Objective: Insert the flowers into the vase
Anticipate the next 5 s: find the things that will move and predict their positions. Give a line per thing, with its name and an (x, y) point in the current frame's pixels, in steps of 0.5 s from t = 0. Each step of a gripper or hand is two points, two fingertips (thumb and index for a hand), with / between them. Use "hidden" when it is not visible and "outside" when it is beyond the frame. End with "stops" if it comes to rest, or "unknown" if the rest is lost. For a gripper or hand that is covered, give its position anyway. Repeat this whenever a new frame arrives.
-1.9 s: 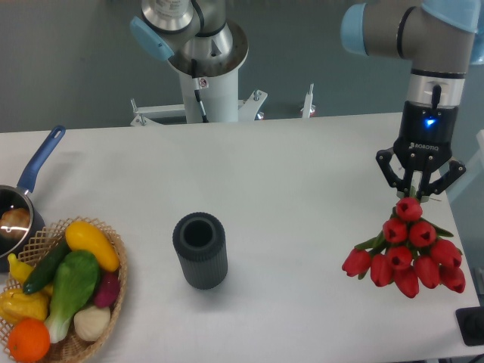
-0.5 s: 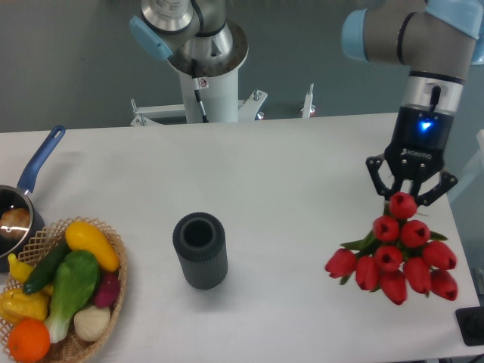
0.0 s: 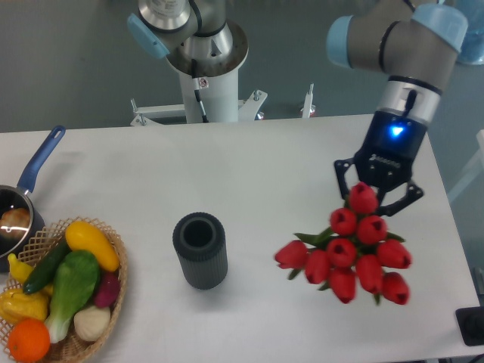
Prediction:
red tulip bouquet: (346, 243) (255, 216) (186, 209) (129, 201) (127, 192) (132, 184) (137, 181) (143, 189) (148, 199) (156, 206) (164, 206)
gripper: (357, 236)/(346, 232) (282, 223)/(272, 218) (203, 221)/(194, 214) (180, 220)/(172, 213) (167, 211)/(161, 203) (170, 210)/(164, 202) (181, 210)/(174, 203) (183, 217)/(176, 209) (184, 223)/(177, 214) (190, 227)/(183, 219) (194, 226)/(187, 217)

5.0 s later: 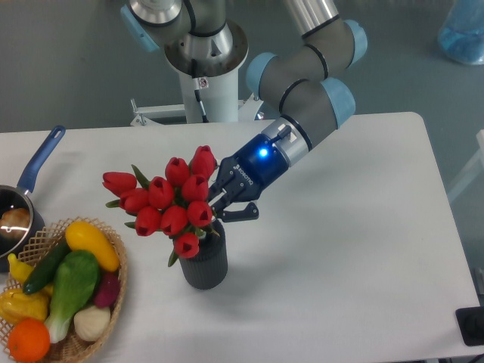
red tulip bouquet: (164, 206) (172, 211) (176, 218) (176, 219) (175, 220) (160, 239) (168, 236) (174, 224) (172, 213) (163, 211) (181, 219)
dark ribbed vase: (200, 250) (200, 250) (200, 250) (200, 250) (200, 250) (200, 250) (200, 250) (201, 250) (197, 252) (188, 256) (203, 263)
human hand: outside outside outside outside outside outside (209, 344)/(224, 318) (205, 315)/(234, 286) (192, 287)/(234, 256) (173, 284)/(215, 252) (203, 308)/(235, 284)
gripper: (194, 226)/(187, 217) (197, 231)/(190, 223) (198, 236)/(191, 227) (197, 238)/(190, 229) (197, 238)/(189, 229) (199, 239)/(189, 226) (203, 238)/(190, 223) (223, 244)/(192, 208) (248, 232)/(212, 197) (279, 216)/(238, 186) (414, 157)/(357, 145)

